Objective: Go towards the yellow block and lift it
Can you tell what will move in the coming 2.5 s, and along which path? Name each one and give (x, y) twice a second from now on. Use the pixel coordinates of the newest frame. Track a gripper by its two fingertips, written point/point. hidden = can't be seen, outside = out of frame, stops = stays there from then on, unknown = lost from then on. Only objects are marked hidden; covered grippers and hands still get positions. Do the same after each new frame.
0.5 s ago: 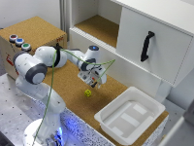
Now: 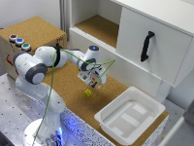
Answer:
gripper: (99, 84)/(92, 78) (97, 88)/(90, 82) (96, 91)/(89, 86) (95, 92)/(87, 87) stops

